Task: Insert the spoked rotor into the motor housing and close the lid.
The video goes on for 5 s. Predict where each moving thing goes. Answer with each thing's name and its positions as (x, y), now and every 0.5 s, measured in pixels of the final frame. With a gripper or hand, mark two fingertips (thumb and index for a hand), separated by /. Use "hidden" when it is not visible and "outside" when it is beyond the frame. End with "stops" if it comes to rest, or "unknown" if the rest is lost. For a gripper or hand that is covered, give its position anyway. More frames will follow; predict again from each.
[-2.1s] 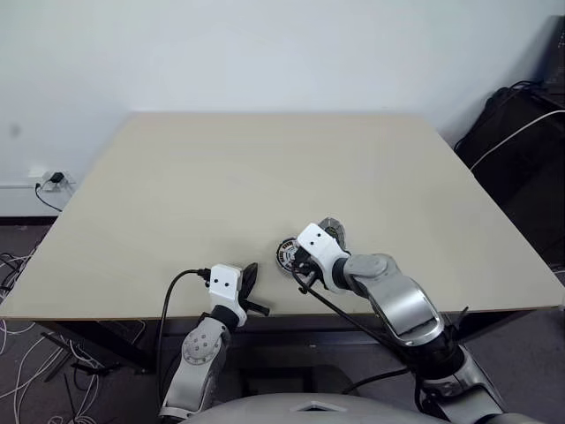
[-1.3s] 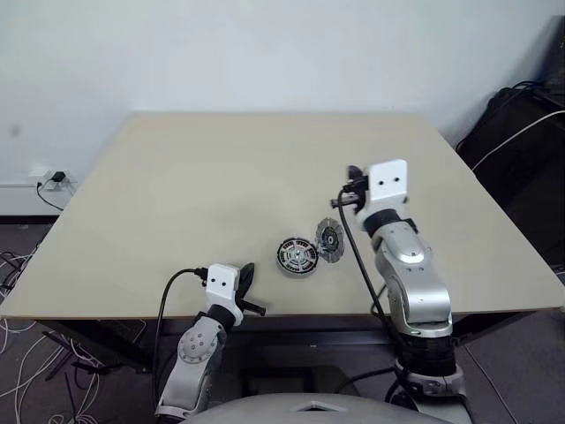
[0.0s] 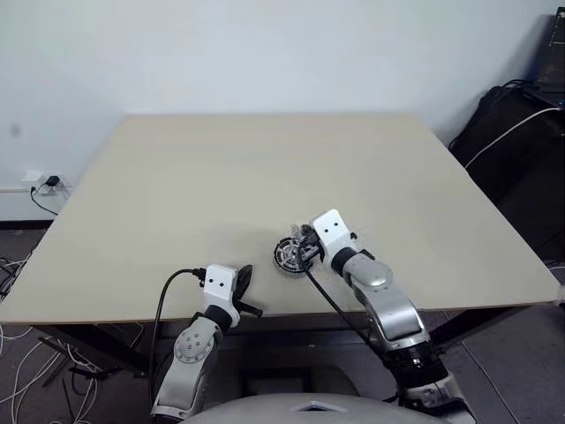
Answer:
grey hinged lid: (308, 239) (294, 252) (294, 254) (297, 251) (314, 239) (324, 239) (315, 238) (314, 238) (309, 239) (295, 246) (294, 247)
right gripper: (301, 228)/(305, 225) (277, 237)/(281, 234) (281, 234)/(283, 231) (306, 256)/(308, 254) (314, 252)/(317, 250) (333, 257)/(336, 255) (344, 259)/(347, 257) (327, 252)/(330, 250) (306, 242)/(308, 240) (280, 253)/(283, 250) (283, 251)/(289, 245)
human hand: outside (507, 333)/(501, 316) (331, 226)/(318, 220) (312, 254)/(274, 253) (320, 239)/(305, 232) (339, 236)/(322, 227) (362, 229)/(336, 208) outside outside outside outside

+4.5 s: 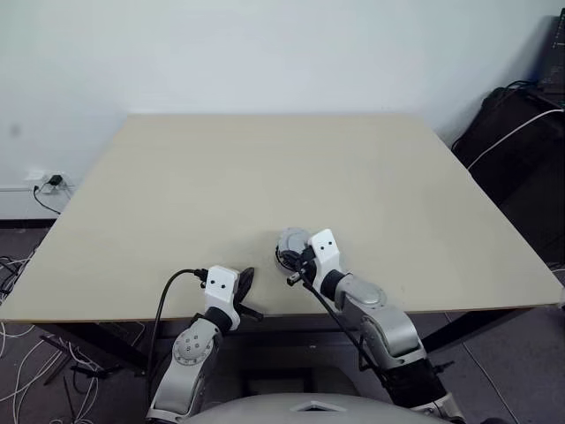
right gripper: (280, 253)/(283, 250) (283, 251)/(289, 245) (286, 249)/(295, 240) (284, 256)/(302, 237) (282, 254)/(303, 233) (284, 254)/(305, 235) (285, 258)/(305, 240) stops

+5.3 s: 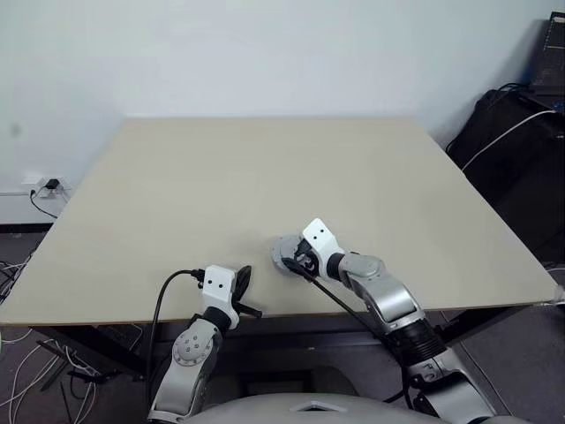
left gripper: (248, 266)/(252, 267) (248, 266)/(252, 267) (251, 267)/(254, 268) (245, 247)/(248, 249) (269, 245)/(271, 248) (287, 244)/(288, 247) (276, 242)/(277, 245) (274, 246)/(275, 250) (282, 241)/(283, 243) (282, 242)/(283, 245) (286, 244)/(287, 247)
right gripper: (282, 258)/(301, 240) (282, 258)/(301, 240) (287, 261)/(304, 240) (284, 260)/(301, 241) (283, 259)/(300, 241) (282, 259)/(299, 241) (282, 259)/(299, 241) (282, 259)/(299, 241) (282, 259)/(299, 241) (282, 259)/(299, 241) (298, 269)/(314, 254)

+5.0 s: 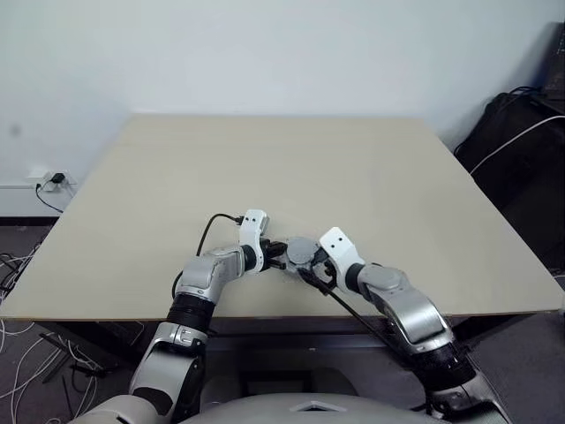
round grey motor housing: (301, 258) (302, 258) (302, 258) (300, 258) (296, 258) (293, 257) (292, 256) (290, 258) (287, 260) (285, 245) (279, 239)
grey hinged lid: (304, 253) (304, 253) (304, 253) (301, 254) (296, 254) (293, 252) (292, 252) (290, 254) (287, 256) (285, 241) (279, 237)
left gripper: (286, 244)/(287, 247) (289, 244)/(290, 246) (289, 244)/(290, 246) (287, 243)/(288, 246) (283, 242)/(284, 245) (279, 242)/(280, 245) (278, 242)/(279, 245) (277, 240)/(278, 244) (234, 210)/(237, 211) (245, 246)/(248, 250) (245, 261)/(246, 264)
right gripper: (298, 269)/(314, 254) (309, 255)/(335, 249) (303, 249)/(315, 258) (299, 249)/(309, 263) (301, 247)/(311, 266) (301, 252)/(308, 267) (300, 255)/(307, 268) (297, 260)/(305, 272) (297, 262)/(303, 274) (297, 248)/(301, 261) (292, 245)/(296, 257)

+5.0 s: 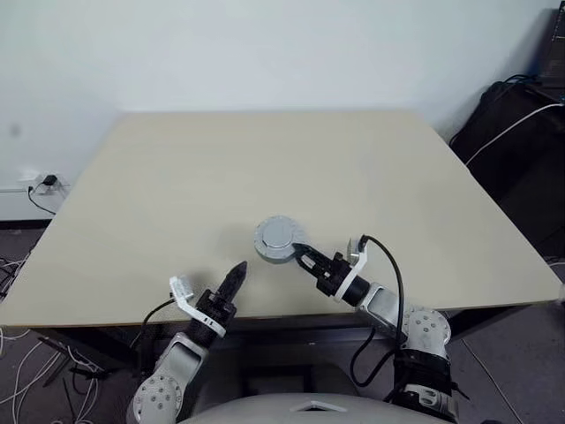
round grey motor housing: (279, 239) (276, 245) (267, 261) (264, 266) (263, 266) (257, 249) (249, 227) (242, 206) (235, 213) (228, 220) (231, 221)
grey hinged lid: (279, 237) (276, 242) (267, 258) (264, 264) (263, 263) (257, 246) (249, 224) (242, 202) (235, 209) (228, 217) (231, 218)
left gripper: (245, 261)/(246, 264) (246, 258)/(248, 272) (251, 256)/(252, 278) (255, 257)/(254, 275) (255, 257)/(254, 273) (250, 240)/(250, 255) (243, 219)/(245, 232) (237, 198)/(239, 208) (227, 211)/(231, 221) (216, 226)/(221, 234) (182, 256)/(206, 252)
right gripper: (292, 245)/(296, 257) (290, 249)/(294, 261) (282, 263)/(288, 275) (279, 267)/(285, 279) (277, 265)/(284, 277) (280, 263)/(292, 268) (285, 261)/(303, 258) (290, 260)/(314, 247) (289, 265)/(314, 252) (288, 269)/(313, 258) (299, 261)/(327, 255)

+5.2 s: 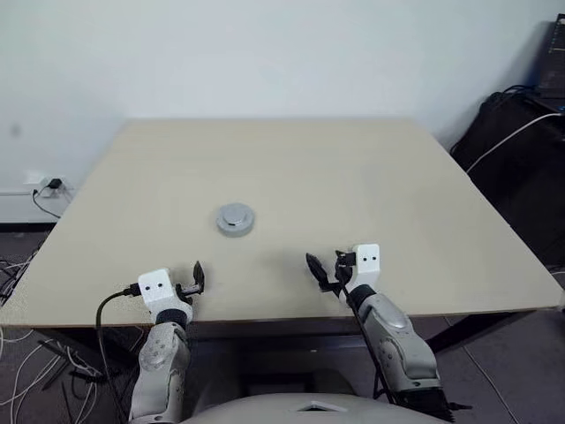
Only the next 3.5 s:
left gripper: (162, 271)/(198, 261) (167, 257)/(206, 254) (173, 255)/(211, 252) (171, 262)/(208, 258) (167, 261)/(203, 256) (157, 263)/(193, 255) (148, 267)/(185, 257) (142, 269)/(180, 257)
right gripper: (306, 254)/(336, 251) (328, 242)/(362, 240) (346, 248)/(382, 254) (346, 252)/(381, 258) (344, 254)/(380, 259) (341, 253)/(376, 257) (339, 254)/(373, 258) (335, 250)/(368, 254)
human hand: outside outside outside (431, 282)/(435, 274) (276, 220)/(275, 210) (269, 230)/(256, 208) (343, 211)/(348, 204) (403, 247)/(405, 238)

